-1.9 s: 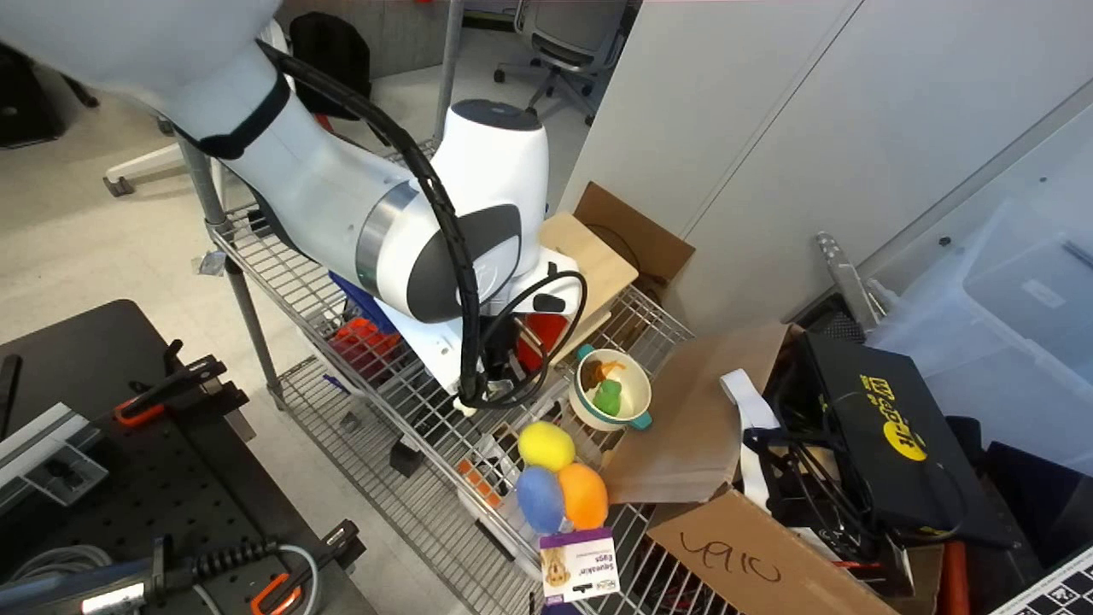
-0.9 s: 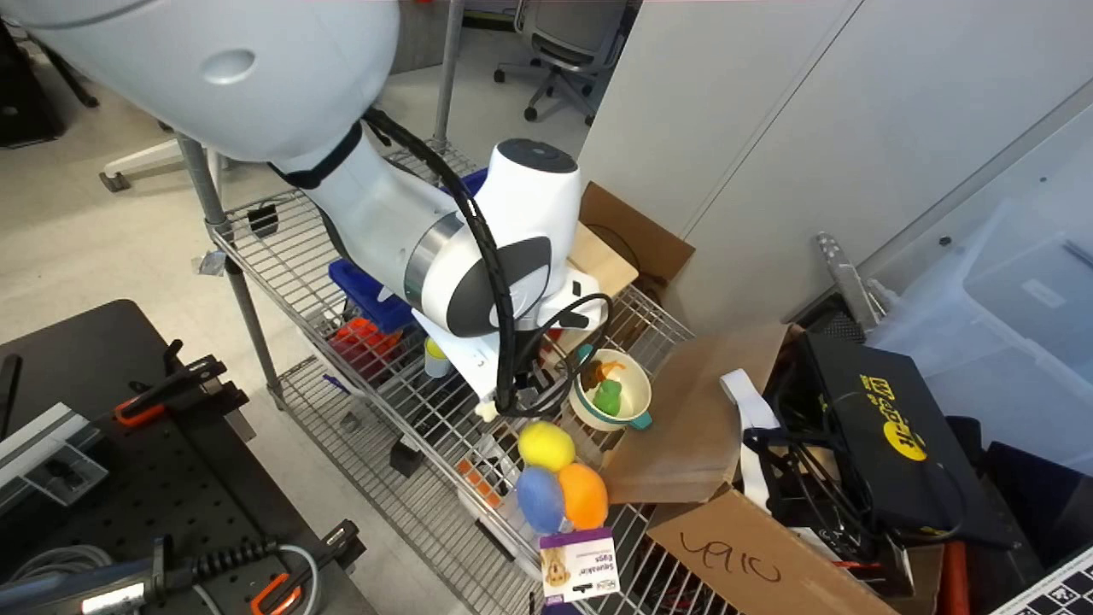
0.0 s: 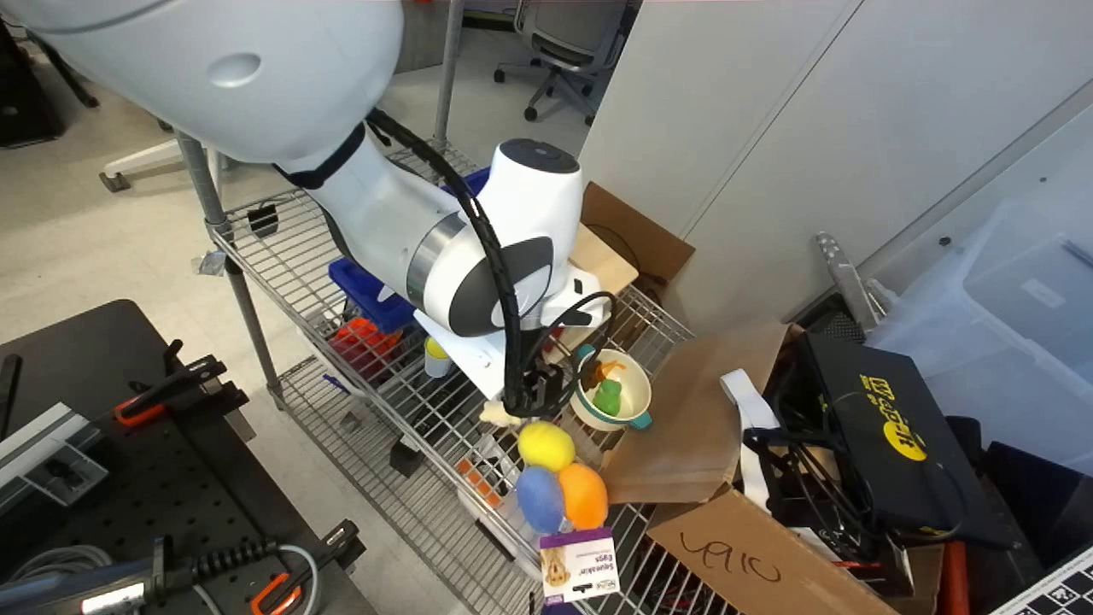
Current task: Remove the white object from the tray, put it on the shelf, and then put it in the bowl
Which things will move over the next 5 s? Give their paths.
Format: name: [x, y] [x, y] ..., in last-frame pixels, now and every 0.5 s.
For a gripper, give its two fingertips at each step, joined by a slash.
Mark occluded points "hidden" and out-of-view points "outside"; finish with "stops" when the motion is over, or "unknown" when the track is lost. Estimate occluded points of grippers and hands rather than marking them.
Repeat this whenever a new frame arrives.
gripper: [531, 409]/[490, 368] [516, 404]/[477, 363] [492, 407]/[454, 361] [463, 417]/[426, 367] [446, 421]/[408, 365] [440, 417]/[401, 359] [450, 424]/[408, 369] [478, 421]/[431, 373] [504, 425]/[456, 383] [511, 438]/[465, 399] [520, 435]/[475, 397]

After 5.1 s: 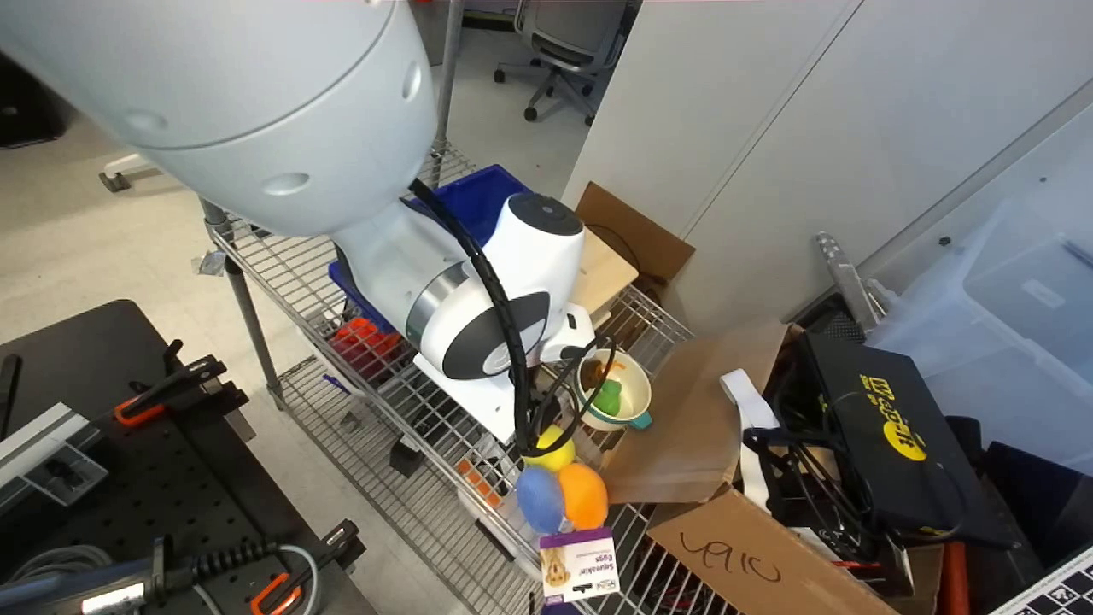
gripper: [520, 432]/[475, 395] [516, 412]/[470, 378] [519, 415]/[472, 382] [520, 415]/[472, 382] [511, 419]/[463, 385] [498, 415]/[448, 380] [516, 405]/[464, 371] [537, 383]/[484, 352] [543, 377]/[490, 345] [558, 357]/[505, 327] [562, 348]/[510, 317]

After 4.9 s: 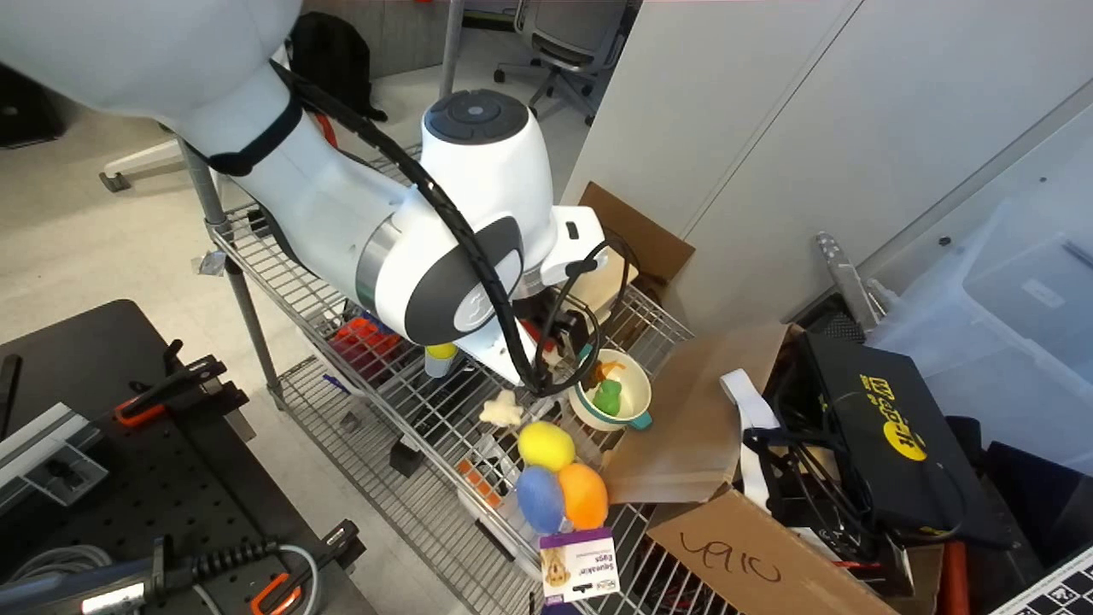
gripper: [562, 349]/[509, 319] [563, 341]/[512, 310] [566, 340]/[516, 309] [569, 343]/[519, 311] [571, 343]/[520, 311] [574, 341]/[524, 310] [574, 336]/[524, 305] [545, 358]/[496, 326] [522, 387]/[475, 352] [505, 399]/[457, 365] [517, 391]/[468, 358]

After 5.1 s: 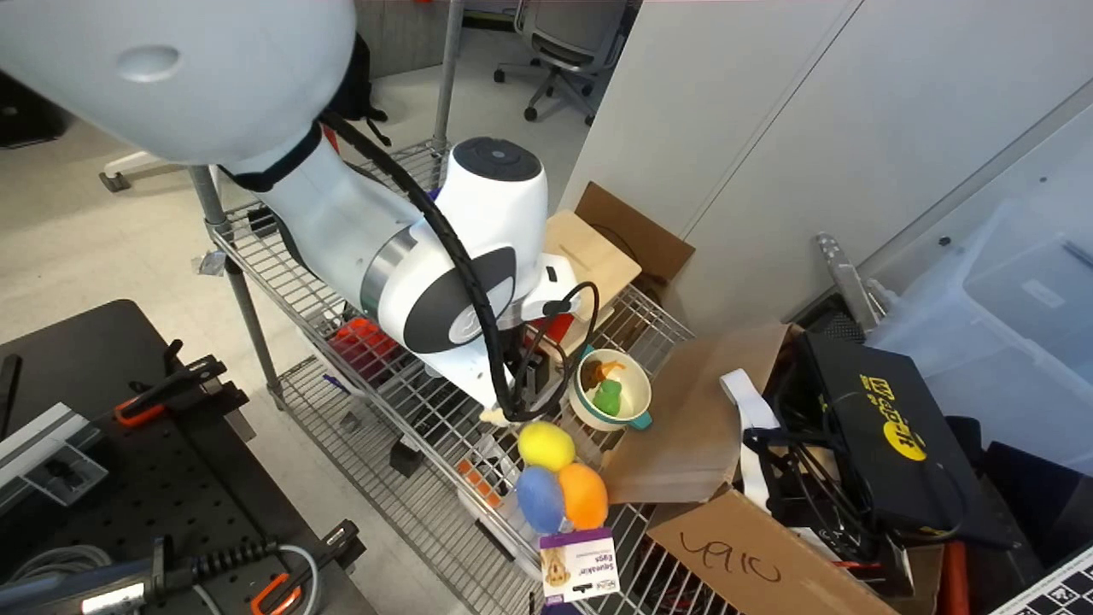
gripper: [519, 391]/[469, 359] [523, 405]/[476, 373] [525, 415]/[478, 383] [527, 418]/[481, 385] [508, 426]/[463, 391] [504, 432]/[459, 396] [510, 439]/[467, 402] [499, 432]/[480, 415] [488, 428]/[488, 428] [502, 432]/[481, 413] [520, 432]/[478, 395]

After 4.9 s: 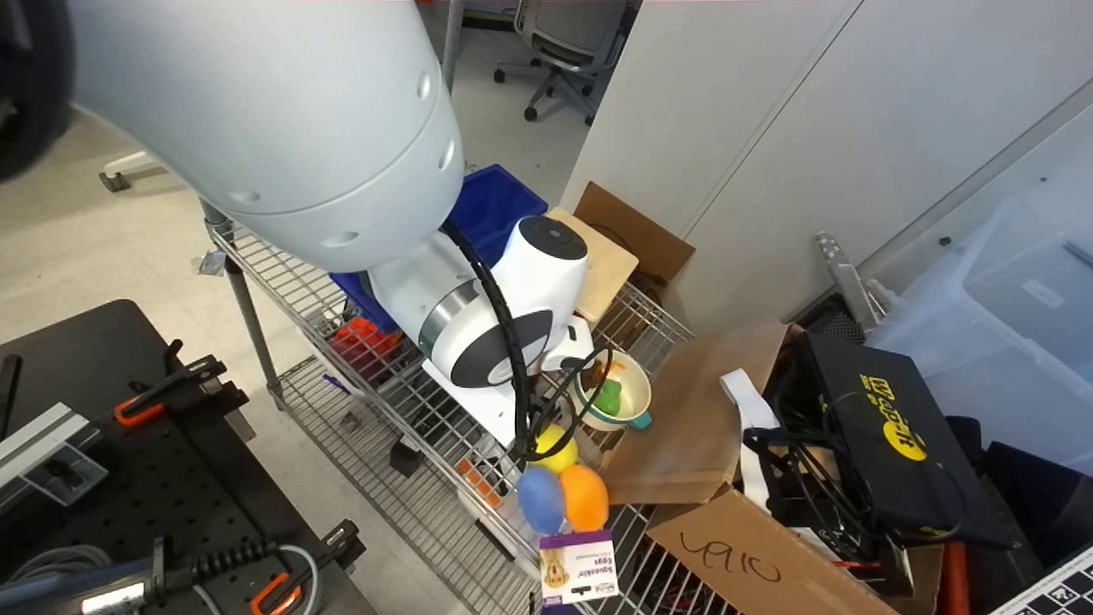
gripper: [517, 433]/[477, 397] [533, 421]/[491, 384] [522, 420]/[482, 383] [512, 419]/[477, 386] [499, 409]/[485, 397] [488, 398]/[487, 397] [490, 395]/[489, 394] [481, 378]/[480, 377] [476, 369]/[474, 367] [474, 365]/[473, 363] [495, 383]/[493, 381]

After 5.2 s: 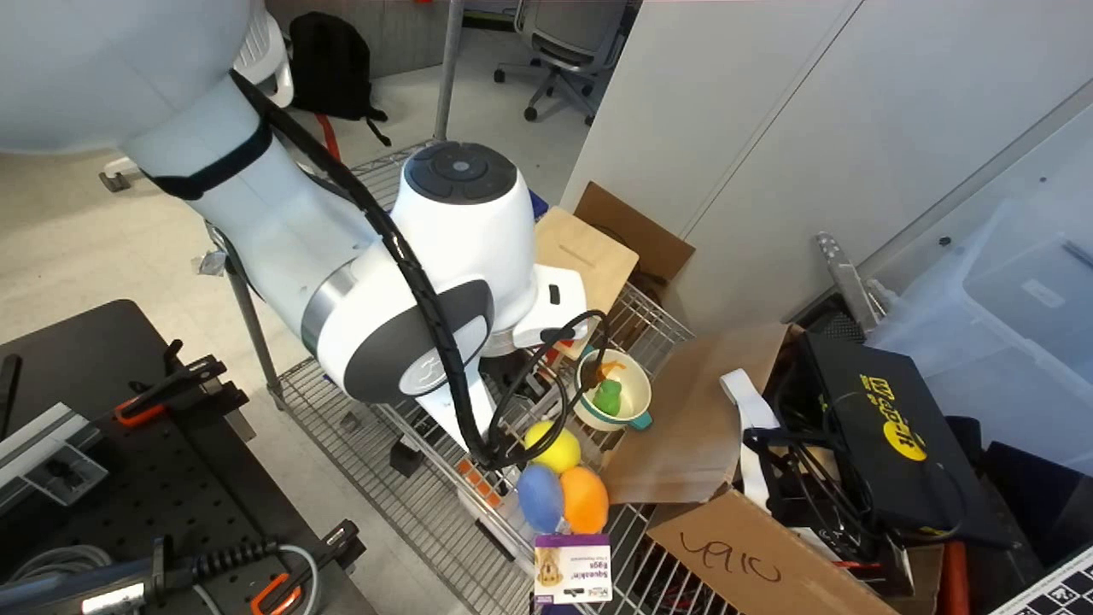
gripper: [507, 390]/[505, 389] [532, 401]/[530, 399] [547, 396]/[545, 394] [558, 382]/[557, 381] [571, 383]/[570, 381] [588, 396]/[586, 395] [605, 391]/[604, 389] [617, 385]/[615, 382] [633, 392]/[612, 365] [621, 393]/[584, 345] [574, 386]/[539, 337]

